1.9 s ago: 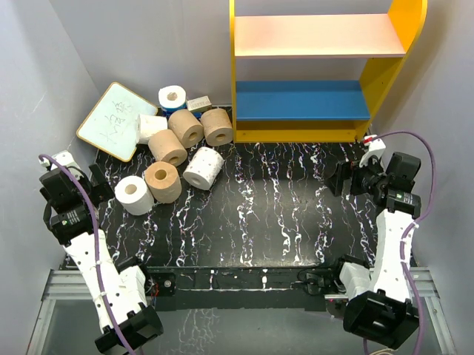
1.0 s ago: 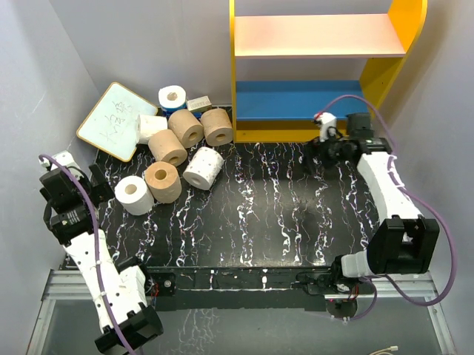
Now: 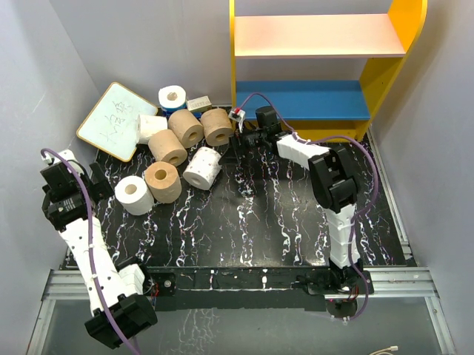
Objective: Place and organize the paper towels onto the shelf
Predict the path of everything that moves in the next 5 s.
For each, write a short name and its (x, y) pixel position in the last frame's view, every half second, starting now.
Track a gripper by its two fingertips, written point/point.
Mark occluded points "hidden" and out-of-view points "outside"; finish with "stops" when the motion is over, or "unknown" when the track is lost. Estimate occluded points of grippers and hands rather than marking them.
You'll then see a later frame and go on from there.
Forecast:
white patterned paper roll: (203, 168) (201, 168) (199, 170) (209, 169) (221, 168) (227, 168) (227, 168) (227, 168) (225, 168) (224, 168) (224, 164)
robot's right gripper: (217, 163)/(224, 151) (208, 164)/(214, 154) (207, 163)/(209, 158) (215, 162)/(219, 155) (254, 152)/(255, 149) (270, 160)/(274, 151) (240, 165)/(245, 154) (234, 158)/(239, 148) (235, 164)/(239, 155) (235, 173)/(237, 169) (233, 169)/(234, 166)

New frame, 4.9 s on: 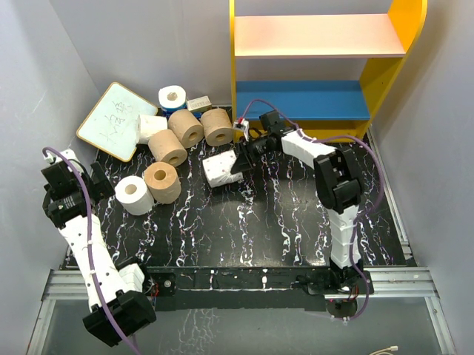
white patterned paper roll: (222, 169) (264, 139) (330, 114) (327, 99) (349, 98) (352, 95) (354, 92) stops
robot's left gripper: (78, 203)/(107, 189) (77, 203)/(106, 188) (77, 201)/(107, 188) (78, 200)/(107, 187) (77, 200)/(108, 187) (77, 200)/(108, 187) (77, 200)/(108, 187) (83, 188)/(113, 179) (60, 166)/(94, 156) (51, 198)/(84, 185) (59, 207)/(92, 194)
robot's right gripper: (231, 171)/(232, 169) (276, 156)/(277, 148) (340, 125)/(340, 117) (336, 107)/(335, 100) (360, 105)/(359, 98) (363, 103)/(363, 87) (344, 108)/(346, 77) (250, 180)/(248, 148) (181, 193)/(176, 164) (168, 196)/(161, 170) (165, 197)/(159, 172)

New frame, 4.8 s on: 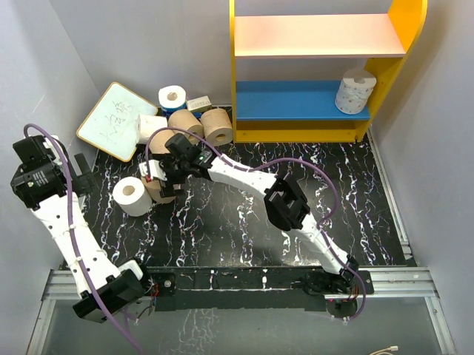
brown paper roll: (159, 183) (156, 191) (155, 189) (154, 189) (155, 189) (154, 186) (153, 184) (152, 183) (184, 171) (239, 142) (286, 109)
plain white paper roll: (133, 197) (125, 200) stops
robot's left gripper: (56, 203)/(89, 190) (60, 207)/(93, 195) (62, 207)/(95, 195) (65, 204)/(97, 192) (66, 204)/(98, 192) (70, 207)/(101, 196) (73, 206)/(104, 195) (75, 201)/(105, 190) (75, 201)/(105, 190) (81, 198)/(110, 187) (85, 197)/(113, 186)
robot's right gripper: (166, 196)/(159, 171) (162, 204)/(155, 179) (159, 202)/(153, 180) (156, 204)/(149, 186) (154, 198)/(152, 190) (159, 202)/(154, 187) (158, 199)/(153, 180) (149, 189)/(148, 181) (177, 182)/(176, 179) (268, 117)/(269, 113) (308, 95)/(309, 91)

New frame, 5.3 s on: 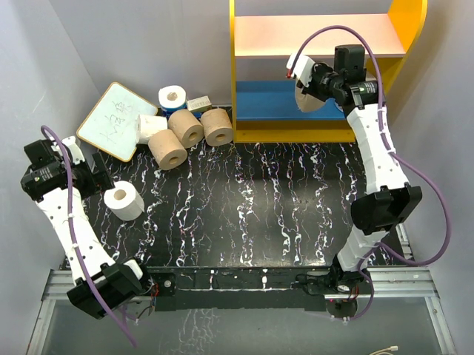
brown paper roll: (312, 92) (307, 87) (272, 98) (261, 97) (256, 93) (252, 90) stops
robot's left gripper: (86, 196)/(114, 185) (86, 194)/(114, 183) (88, 195)/(116, 184) (88, 196)/(116, 184) (88, 197)/(116, 185) (97, 193)/(123, 181) (96, 190)/(124, 185) (122, 200)/(148, 209) (120, 198)/(143, 206) (124, 197)/(145, 204) (127, 200)/(138, 204)
robot's right gripper: (308, 86)/(309, 83) (306, 82)/(308, 78) (265, 102)/(267, 98) (255, 88)/(257, 85) (243, 91)/(245, 88) (239, 83)/(252, 63) (271, 140)/(284, 112) (301, 186)/(320, 164) (300, 194)/(322, 178) stops

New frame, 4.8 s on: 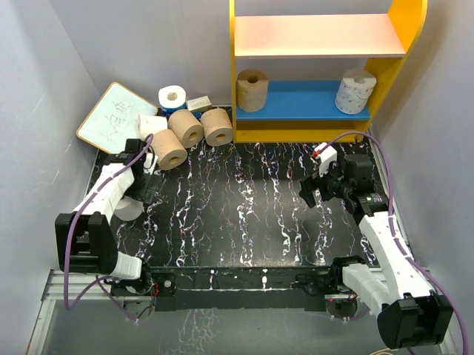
plain white paper roll: (124, 200) (133, 200) (172, 185) (213, 147) (259, 132) (279, 110) (283, 101) (283, 99) (284, 97) (286, 93) (287, 89)
robot's left gripper: (124, 198)/(143, 205) (134, 203)/(138, 204) (174, 191)/(178, 195) (212, 141)/(213, 148) (259, 145)/(258, 151) (277, 108)/(277, 114) (281, 108)/(280, 114) (281, 102)/(279, 108) (282, 105)/(280, 111) (283, 102)/(280, 110) (286, 88)/(282, 104)
robot's right gripper: (300, 192)/(322, 176) (300, 193)/(322, 177) (308, 190)/(332, 177) (326, 185)/(353, 177) stops

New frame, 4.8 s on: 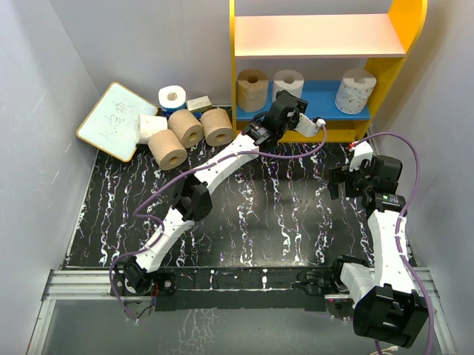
brown paper roll: (217, 126) (217, 126) (217, 126) (217, 126) (217, 126) (217, 126) (217, 126) (218, 126) (219, 136) (234, 144) (273, 146)
robot's left gripper: (285, 93)/(281, 106) (289, 80)/(285, 104) (104, 68)/(138, 85) (89, 174)/(122, 172) (81, 202)/(112, 190) (75, 205)/(105, 190) (76, 205)/(106, 190) (77, 205)/(106, 190) (77, 205)/(107, 190) (80, 202)/(109, 188) (82, 200)/(112, 186)
robot's right gripper: (329, 185)/(357, 177) (329, 185)/(357, 177) (320, 184)/(345, 174) (248, 156)/(263, 130) (220, 140)/(229, 117) (218, 142)/(225, 121) (217, 136)/(225, 114) (222, 127)/(225, 121) (222, 127)/(225, 123) (231, 145)/(234, 140) (309, 131)/(315, 130)

